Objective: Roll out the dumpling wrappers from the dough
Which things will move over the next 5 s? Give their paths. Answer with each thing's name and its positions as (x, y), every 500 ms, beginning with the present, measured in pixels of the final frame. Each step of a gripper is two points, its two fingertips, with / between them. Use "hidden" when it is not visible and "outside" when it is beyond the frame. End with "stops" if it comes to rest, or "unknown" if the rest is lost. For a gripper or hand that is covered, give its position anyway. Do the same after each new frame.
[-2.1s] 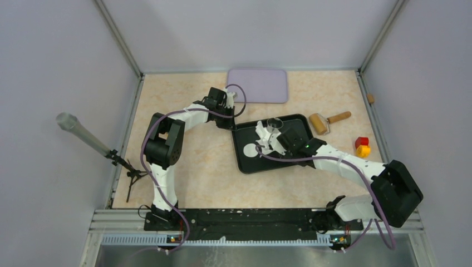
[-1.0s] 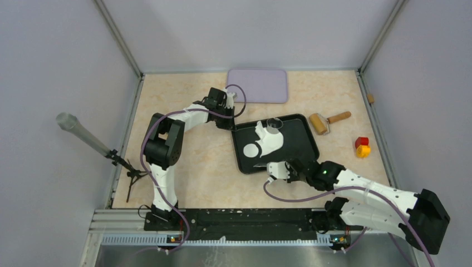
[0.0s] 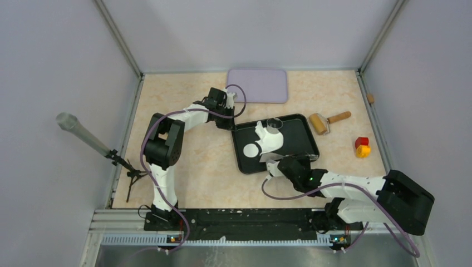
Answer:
metal scraper with wooden handle: (288, 157) (288, 150) hidden hidden hidden hidden hidden hidden hidden hidden (259, 126)
robot's left gripper: (235, 130)/(235, 130) (234, 130)/(234, 130) (234, 130)/(234, 130) (234, 131)/(234, 131) (234, 131)/(234, 131) (233, 131)/(233, 131) (233, 131)/(233, 131) (233, 131)/(233, 131) (230, 125)/(230, 125) (221, 112)/(235, 117) (219, 66)/(234, 84)
robot's right gripper: (304, 155)/(303, 152) (304, 148)/(304, 145) (309, 144)/(310, 140) (293, 127)/(296, 123) (290, 155)/(291, 151) (293, 158)/(295, 154) (294, 150)/(296, 146) (300, 153)/(302, 150) (299, 140)/(301, 136) (284, 135)/(287, 132) (278, 147)/(279, 144)

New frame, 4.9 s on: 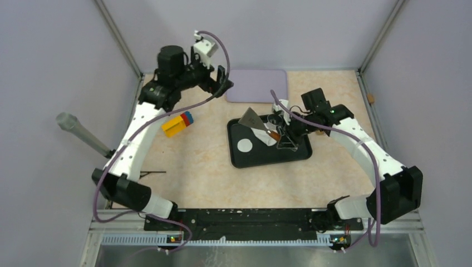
metal scraper with wooden handle: (260, 125) (257, 136) (253, 145) (244, 138) (235, 131) (230, 125) (227, 121) (228, 127) (232, 138) (244, 161) (247, 170)
robot's left gripper: (217, 70)/(234, 84) (246, 112)/(249, 133) (250, 139)/(250, 140) (247, 136)/(247, 136) (232, 120)/(232, 120) (227, 107)/(227, 107) (227, 110)/(227, 110) (226, 110)/(226, 110) (218, 105)/(229, 117) (241, 130)/(244, 146) (244, 156)/(242, 170)
robot's right gripper: (278, 145)/(279, 142) (275, 158)/(275, 154) (274, 158)/(274, 155) (274, 154)/(275, 143) (272, 144)/(274, 132) (265, 147)/(265, 134) (247, 141)/(247, 122) (242, 129)/(242, 127) (256, 142)/(255, 138) (265, 164)/(265, 160) (268, 169)/(267, 166)

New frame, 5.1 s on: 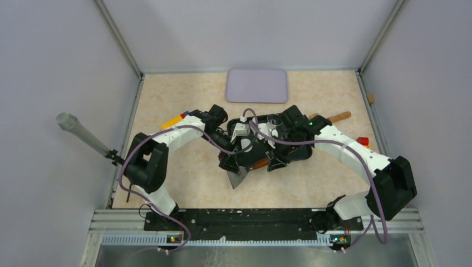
metal scraper with wooden handle: (247, 170) (246, 164) (242, 158) (243, 152) (243, 146) (243, 144) (243, 143) (242, 142) (243, 140) (254, 136) (265, 133)
robot's left gripper: (244, 161)/(241, 174) (248, 172)/(241, 180) (248, 176)/(244, 179) (246, 170)/(245, 174) (248, 157)/(249, 161) (249, 152)/(251, 157) (249, 152)/(251, 156) (246, 152)/(249, 156) (244, 147)/(251, 155) (227, 118)/(238, 128) (216, 119)/(232, 122)
robot's right gripper: (268, 169)/(267, 165) (267, 164)/(266, 160) (264, 151)/(264, 151) (266, 149)/(268, 140) (256, 140)/(258, 134) (251, 132)/(252, 130) (252, 128)/(252, 126) (248, 133)/(248, 132) (247, 131)/(248, 130) (262, 126)/(263, 125) (273, 126)/(276, 124)

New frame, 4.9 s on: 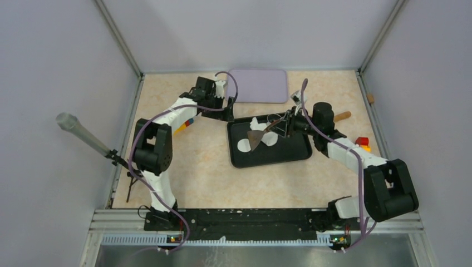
robot's left gripper: (217, 116)/(233, 120) (217, 120)/(233, 121) (222, 126)/(236, 127) (225, 127)/(233, 127) stops

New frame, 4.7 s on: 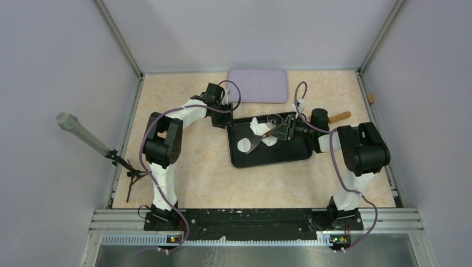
round white dough wrapper: (244, 145) (243, 143) (243, 125) (242, 102) (235, 94) (231, 88) (234, 91) (237, 93) (239, 90) (239, 89) (236, 86)
metal scraper with wooden handle: (264, 138) (262, 136) (261, 119) (257, 97) (248, 89) (244, 83) (245, 86) (247, 88) (246, 85) (245, 83) (241, 81)
robot's left gripper: (226, 127)/(233, 127) (226, 127)/(233, 127) (217, 123)/(233, 122) (188, 99)/(204, 97) (185, 108)/(200, 107) stops
robot's right gripper: (270, 134)/(271, 133) (270, 132)/(271, 132) (270, 125)/(271, 125) (271, 79)/(273, 79) (256, 85)/(257, 85) (251, 80)/(252, 81) (254, 86)/(255, 87) (257, 83)/(259, 84) (254, 78)/(257, 76) (248, 79)/(250, 77) (242, 80)/(244, 77)

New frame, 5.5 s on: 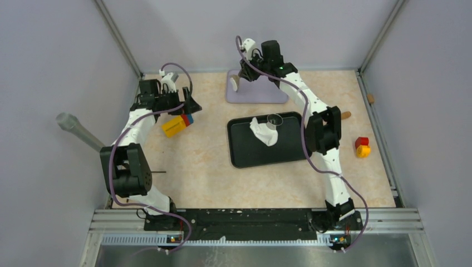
round white dough wrapper: (233, 84) (234, 89) (236, 91) (236, 88) (237, 86) hidden hidden hidden (266, 75) (270, 75) (275, 74)
metal scraper with wooden handle: (237, 79) (239, 83) (241, 85) (240, 83) (240, 81) hidden hidden hidden (268, 69) (272, 69) (276, 69)
robot's right gripper: (240, 75)/(242, 73) (239, 77)/(242, 75) (246, 80)/(248, 79) (243, 81)/(246, 79) (241, 80)/(243, 77) (240, 85)/(241, 81) (247, 85)/(248, 81) (250, 83)/(251, 79) (268, 64)/(272, 62) (268, 66)/(271, 65) (273, 62)/(276, 60)

